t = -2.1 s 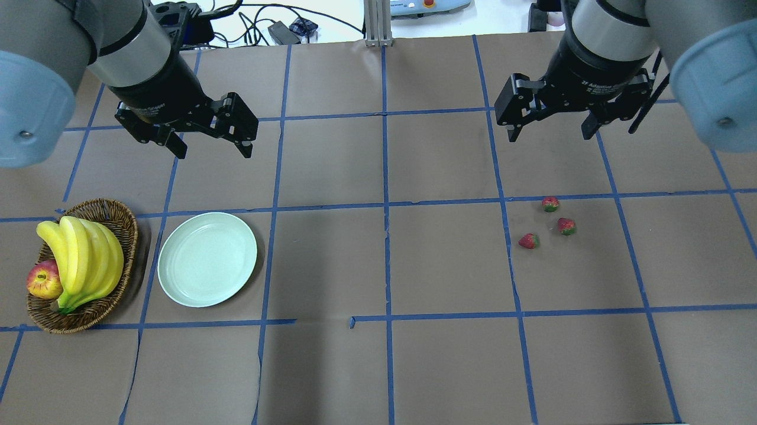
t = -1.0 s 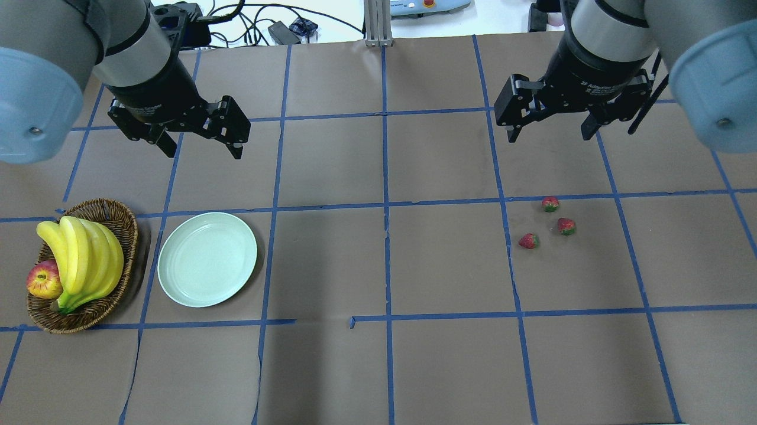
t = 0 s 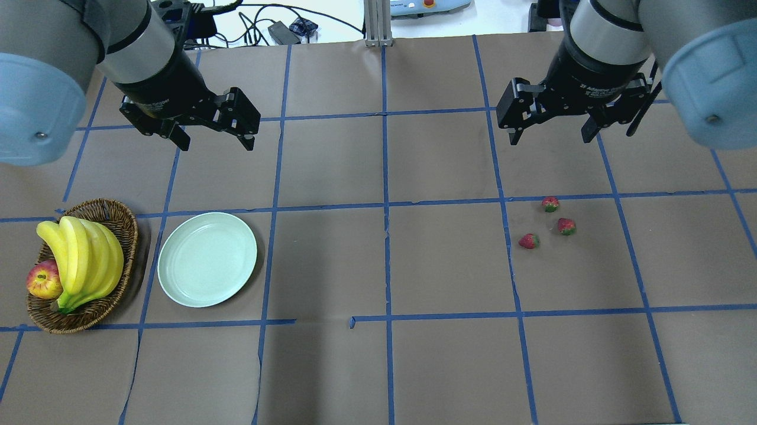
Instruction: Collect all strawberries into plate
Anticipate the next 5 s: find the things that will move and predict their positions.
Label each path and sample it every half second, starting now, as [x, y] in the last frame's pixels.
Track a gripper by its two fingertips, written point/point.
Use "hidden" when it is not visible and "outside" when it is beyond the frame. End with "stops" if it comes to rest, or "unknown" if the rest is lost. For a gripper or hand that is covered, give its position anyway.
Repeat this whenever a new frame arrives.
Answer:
red strawberry: [529, 241] [529, 241] [529, 241] [529, 241] [522, 237] [502, 227] [483, 217] [442, 225] [386, 245] [365, 252] [365, 252]
robot's right gripper: [517, 139]/[582, 138] [543, 151]/[600, 153] [537, 196]/[585, 197] [519, 232]/[563, 233] [511, 236]/[553, 237] [520, 238]/[540, 239] [499, 219]/[515, 219] [423, 216]/[439, 218] [367, 245]/[383, 246] [352, 247]/[382, 249] [404, 224]/[447, 225]

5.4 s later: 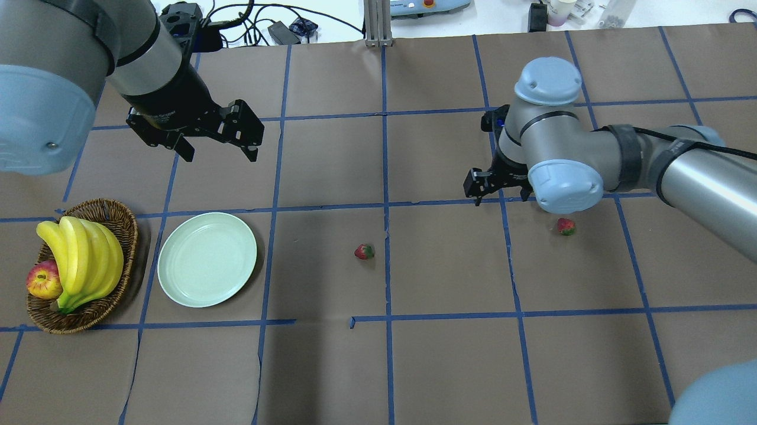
red strawberry: hidden hidden hidden [546, 205] [544, 203] [493, 198] [420, 201] [367, 221] [336, 242] stops
robot's right gripper: [478, 201]/[521, 197] [516, 201]/[557, 194] [524, 205]/[563, 198] [531, 208]/[558, 203] [536, 205]/[550, 202] [488, 195]/[502, 194] [394, 205]/[409, 207] [343, 231]/[358, 233] [322, 244]/[344, 246] [338, 229]/[381, 231] [440, 206]/[484, 204]

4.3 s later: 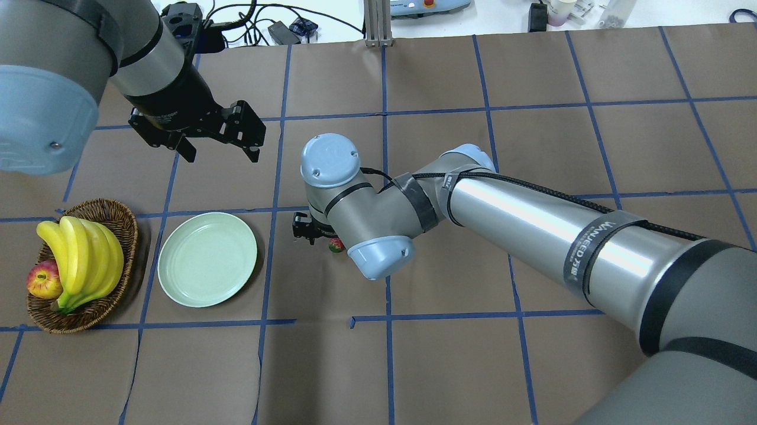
red strawberry: hidden hidden [567, 226] [567, 226] [556, 221] [527, 209] [458, 211] [372, 218] [302, 228] [309, 242] [309, 242]
robot's right gripper: [319, 238]/[358, 242] [400, 211]/[444, 211] [508, 208]/[552, 204] [547, 228]/[589, 223] [549, 230]/[580, 226] [534, 215]/[549, 214] [444, 201]/[459, 203] [340, 213]/[356, 216] [297, 228]/[312, 231] [293, 238]/[323, 244] [298, 225]/[341, 233]

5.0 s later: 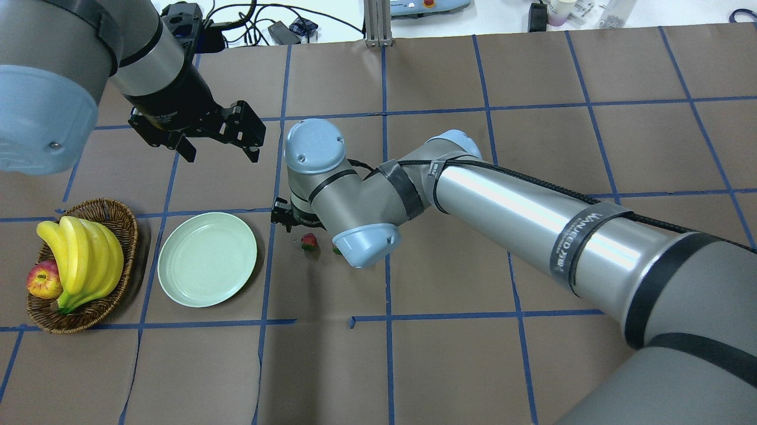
red strawberry: [309, 242] [309, 242] [309, 242] [309, 242] [309, 242] [309, 242] [308, 242] [308, 242] [305, 240] [292, 230] [254, 230]
robot's left gripper: [196, 157]/[254, 156] [196, 158]/[254, 157] [206, 174]/[262, 173] [220, 178]/[274, 179] [247, 200]/[294, 203] [275, 231]/[317, 232] [288, 236]/[324, 237] [293, 240]/[320, 240] [301, 244]/[315, 243] [278, 225]/[293, 225] [237, 228]/[253, 229]
robot's right gripper: [300, 224]/[343, 232] [381, 197]/[428, 202] [459, 168]/[512, 173] [514, 131]/[577, 133] [536, 132]/[602, 131] [535, 136]/[602, 136] [534, 138]/[601, 137] [533, 139]/[600, 138] [533, 139]/[599, 138] [534, 138]/[600, 136] [507, 127]/[570, 127]

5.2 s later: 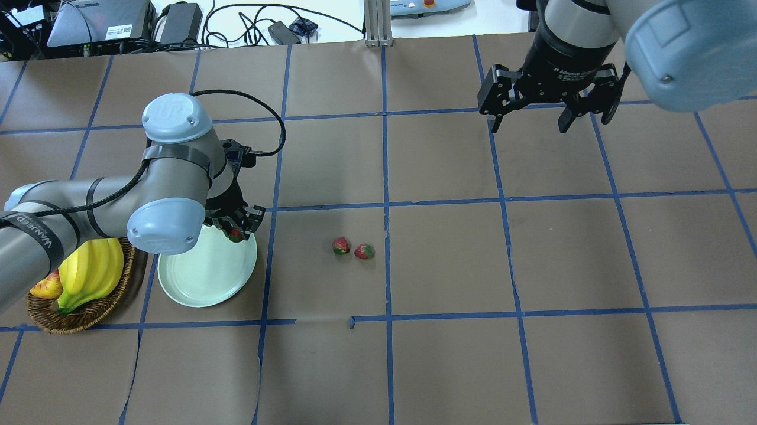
red strawberry: [341, 247] [341, 247] [341, 247] [341, 247] [341, 247] hidden hidden hidden hidden hidden [201, 269]
red strawberry: [235, 233] [225, 257] [224, 268] [232, 266] [235, 264] hidden hidden hidden [237, 263] stops
robot's left gripper: [231, 234]/[246, 236] [219, 262]/[234, 264] [206, 250]/[247, 254] [264, 219]/[309, 218] [315, 229]/[356, 226] [316, 244]/[354, 243] [318, 250]/[349, 250] [323, 244]/[337, 245] [269, 232]/[284, 234] [201, 255]/[215, 258] [192, 268]/[209, 272]

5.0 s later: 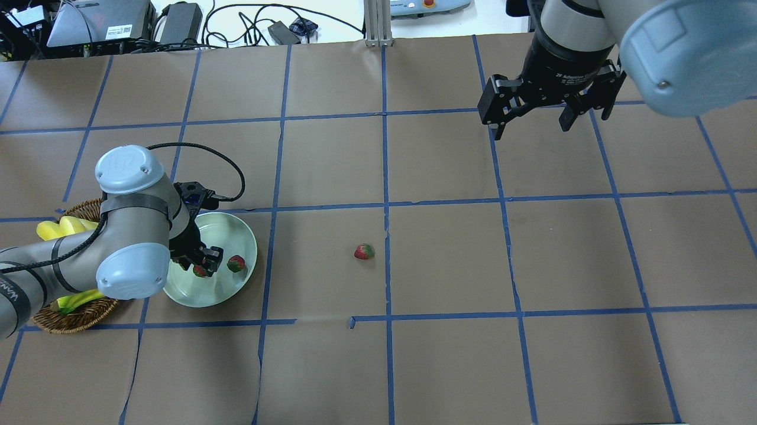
red strawberry: [364, 251] [364, 251] [364, 251] [364, 251] [364, 251] [362, 247] [320, 237] [228, 241] [192, 257] [185, 266] [186, 270]
robot's left gripper: [191, 268]/[209, 272] [214, 231]/[257, 238] [289, 230]/[333, 230] [332, 245]/[372, 241] [343, 252]/[379, 249] [353, 247]/[369, 246] [306, 233]/[323, 234] [226, 242]/[243, 245] [177, 261]/[194, 264] [167, 249]/[200, 252] [192, 187]/[240, 189]

